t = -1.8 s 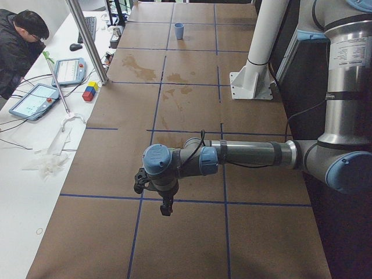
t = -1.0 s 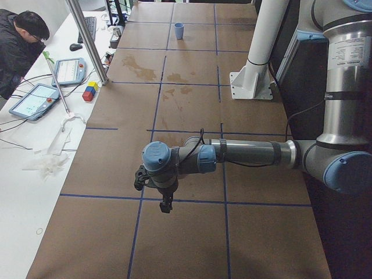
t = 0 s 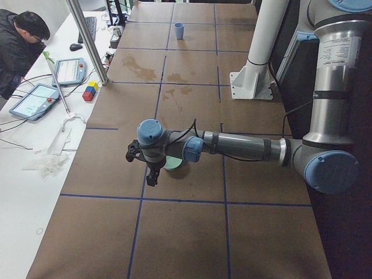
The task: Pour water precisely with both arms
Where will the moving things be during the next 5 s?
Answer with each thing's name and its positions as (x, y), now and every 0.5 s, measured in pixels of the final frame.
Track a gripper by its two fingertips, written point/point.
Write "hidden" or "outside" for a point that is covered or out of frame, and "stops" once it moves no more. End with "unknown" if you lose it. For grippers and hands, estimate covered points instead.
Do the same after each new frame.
light green bowl: (172, 161) (172, 161) hidden hidden hidden hidden hidden hidden (174, 80) (177, 81) (179, 81)
robot's left gripper: (155, 183)/(163, 165) (163, 179)/(167, 162) (170, 179)/(172, 162) (173, 176)/(174, 165) (173, 169)/(173, 169) (167, 153)/(167, 152) (169, 120)/(169, 120) (176, 98)/(176, 98) (178, 89)/(178, 88) (180, 87)/(180, 87) (181, 89)/(180, 85)

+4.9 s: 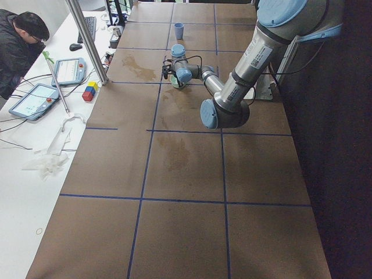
robot's left gripper: (181, 88)/(181, 86) (180, 91)/(179, 81) (179, 92)/(178, 81) (177, 102)/(177, 89) (176, 105)/(177, 93) stops
robot's right gripper: (195, 2)/outside (194, 1)/outside outside (187, 0)/outside (184, 1)/outside (186, 12)/(185, 8) (190, 23)/(189, 18) (192, 33)/(191, 28) (190, 35)/(190, 30) (188, 37)/(187, 31) (184, 36)/(183, 30)

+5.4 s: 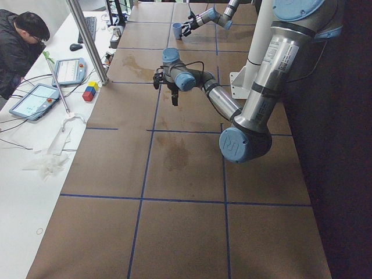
blue cup: (177, 31) (176, 31) (175, 30) (174, 30) (173, 29) (173, 26) (173, 24) (172, 36) (173, 44) (174, 48) (175, 51)
robot's right gripper: (180, 36)/(180, 30) (177, 35)/(178, 29) (174, 35)/(175, 28) (173, 36)/(173, 30) (172, 34)/(173, 29) (172, 30)/(171, 25) (171, 32)/(169, 26) (170, 42)/(168, 36) (171, 53)/(169, 45) (171, 56)/(169, 45) (172, 58)/(170, 47)

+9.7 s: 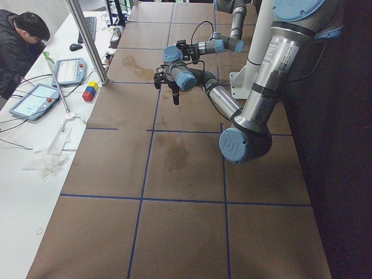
blue cup: (177, 55) (176, 52) (175, 49) (173, 46) (172, 43) (173, 36) (174, 30) stops
robot's right gripper: (174, 56)/(171, 47) (173, 54)/(171, 44) (173, 55)/(170, 44) (171, 55)/(169, 46) (171, 50)/(170, 43) (172, 39)/(172, 33) (172, 36)/(173, 30) (171, 34)/(172, 28) stops

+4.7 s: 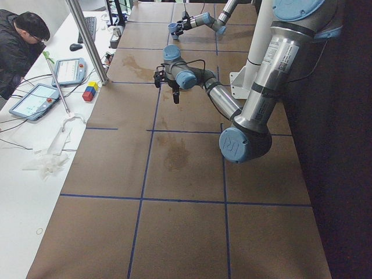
robot's left gripper: (177, 104)/(177, 91) (178, 103)/(177, 90) (177, 103)/(177, 91) (177, 103)/(177, 91) (177, 103)/(177, 90) (178, 103)/(177, 90) (178, 103)/(177, 90) (177, 102)/(177, 89) (177, 99)/(177, 87) (178, 95)/(177, 83) (181, 92)/(180, 80)
robot's right gripper: (172, 34)/(173, 27) (172, 34)/(173, 27) (175, 37)/(175, 30) (182, 38)/(181, 32) (188, 34)/(187, 29) (192, 29)/(190, 24) (190, 24)/(188, 20) (186, 16)/(184, 11) (182, 7)/(181, 4) (183, 6)/(182, 3) outside

